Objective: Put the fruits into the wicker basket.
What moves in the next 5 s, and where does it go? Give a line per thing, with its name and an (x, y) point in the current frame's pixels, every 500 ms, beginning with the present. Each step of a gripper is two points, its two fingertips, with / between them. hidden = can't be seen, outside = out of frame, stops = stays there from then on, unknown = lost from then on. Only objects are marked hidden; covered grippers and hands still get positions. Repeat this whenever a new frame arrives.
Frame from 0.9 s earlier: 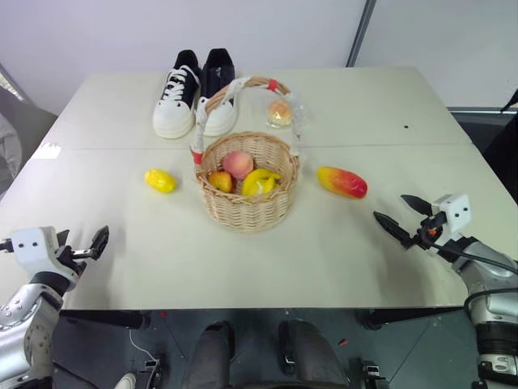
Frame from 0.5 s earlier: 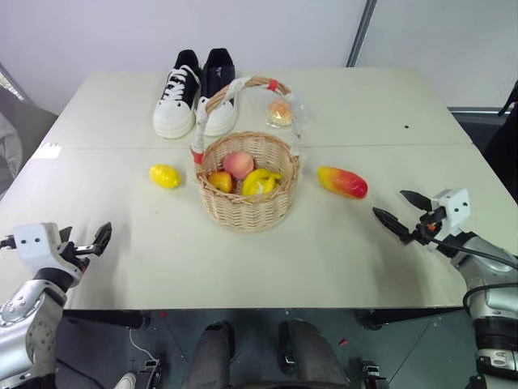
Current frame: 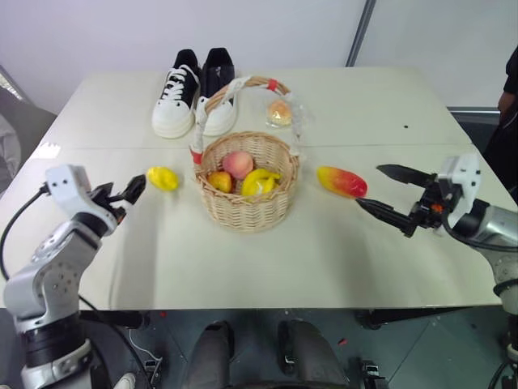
yellow lemon: (163, 178) (166, 179) (155, 175) (145, 172) (228, 157) (238, 182) (234, 189) (234, 189) (235, 189) (236, 189) (231, 189)
red and yellow mango: (342, 182) (345, 182) (347, 182) (348, 182) (349, 182) (348, 182) (345, 180) (349, 177) (309, 179) (263, 173) (250, 171)
left gripper: (113, 182)/(144, 174) (138, 172)/(168, 165) (135, 170)/(163, 168) (132, 168)/(159, 171) (218, 150)/(244, 167) (243, 161)/(265, 190) (246, 184)/(266, 221) (218, 189)/(238, 222) (204, 185)/(226, 216) (205, 181)/(229, 212) (209, 173)/(234, 204)
right gripper: (355, 199)/(376, 167) (291, 222)/(301, 172) (288, 227)/(297, 177) (284, 232)/(294, 182) (295, 214)/(307, 166) (313, 195)/(334, 165) (332, 193)/(355, 171) (345, 194)/(365, 171) (319, 194)/(339, 165) (291, 178)/(314, 143) (283, 146)/(305, 130)

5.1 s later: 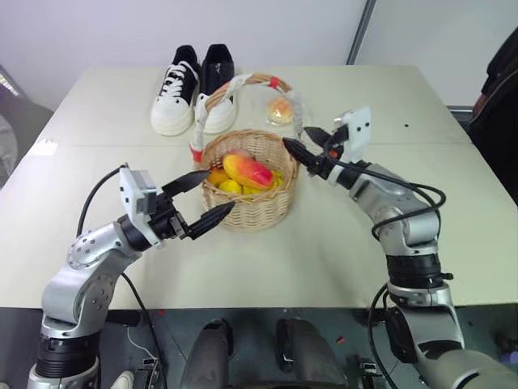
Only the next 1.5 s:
yellow lemon: (230, 189) (277, 172) (336, 152) (361, 150)
red and yellow mango: (248, 171) (293, 155) (358, 140) (385, 140)
wicker basket: (246, 165) (301, 148) (367, 136) (395, 136)
left gripper: (210, 171)/(236, 202) (213, 169)/(237, 199) (202, 172)/(226, 199) (187, 178)/(212, 200)
right gripper: (282, 139)/(303, 128) (350, 122)/(361, 120) (412, 138)/(428, 134) (423, 167)/(446, 160)

